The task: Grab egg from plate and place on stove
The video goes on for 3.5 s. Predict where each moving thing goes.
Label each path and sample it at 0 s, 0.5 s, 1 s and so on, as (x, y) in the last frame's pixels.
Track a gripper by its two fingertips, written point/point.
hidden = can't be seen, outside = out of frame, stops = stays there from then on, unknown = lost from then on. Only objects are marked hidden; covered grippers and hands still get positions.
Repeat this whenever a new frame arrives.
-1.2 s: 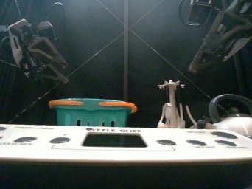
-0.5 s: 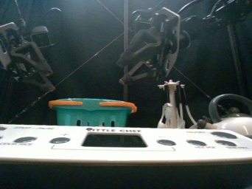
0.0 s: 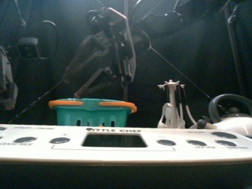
brown egg: hidden hidden hidden hidden hidden hidden (96, 95) (116, 107)
left gripper: (6, 103)/(11, 109) (13, 102)/(16, 110) (21, 101)/(21, 112) (28, 100)/(26, 113) stops
right gripper: (64, 80)/(76, 96) outside outside outside outside outside (84, 89)/(97, 96) (104, 101)/(117, 106)

